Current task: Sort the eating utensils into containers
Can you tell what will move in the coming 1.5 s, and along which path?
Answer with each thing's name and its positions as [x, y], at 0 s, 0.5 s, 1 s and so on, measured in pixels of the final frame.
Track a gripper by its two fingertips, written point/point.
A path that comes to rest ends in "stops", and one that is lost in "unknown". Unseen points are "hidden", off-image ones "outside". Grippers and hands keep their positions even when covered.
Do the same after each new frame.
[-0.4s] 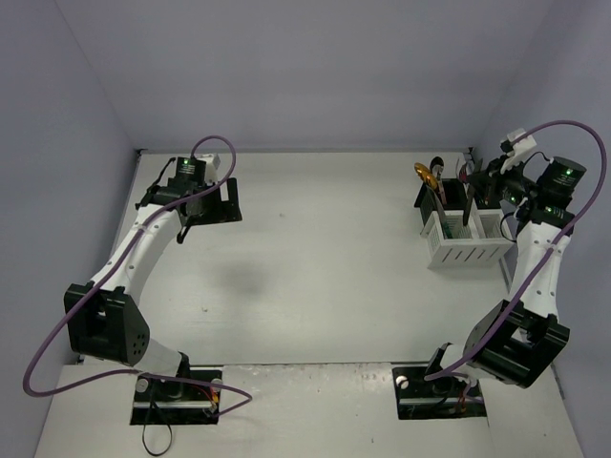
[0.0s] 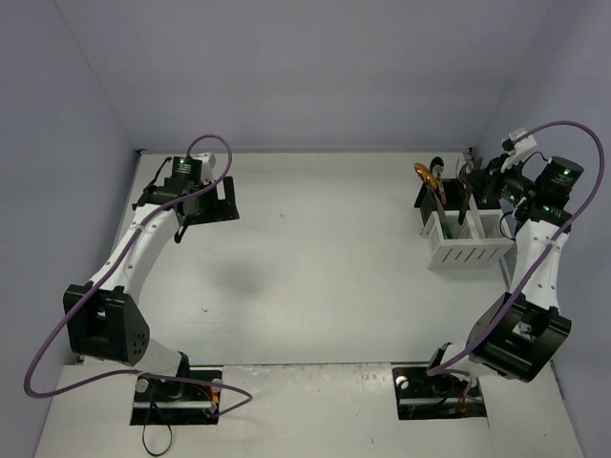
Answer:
silver table knife: [470, 192] hidden [492, 182] [492, 182]
robot's left gripper: [206, 220]/[238, 215] [205, 220]/[236, 215] [196, 217]/[228, 213] [184, 215]/[218, 215]
robot's right gripper: [466, 175]/[468, 174] [453, 183]/[469, 175] [371, 145]/[399, 127] [314, 196]/[340, 183]

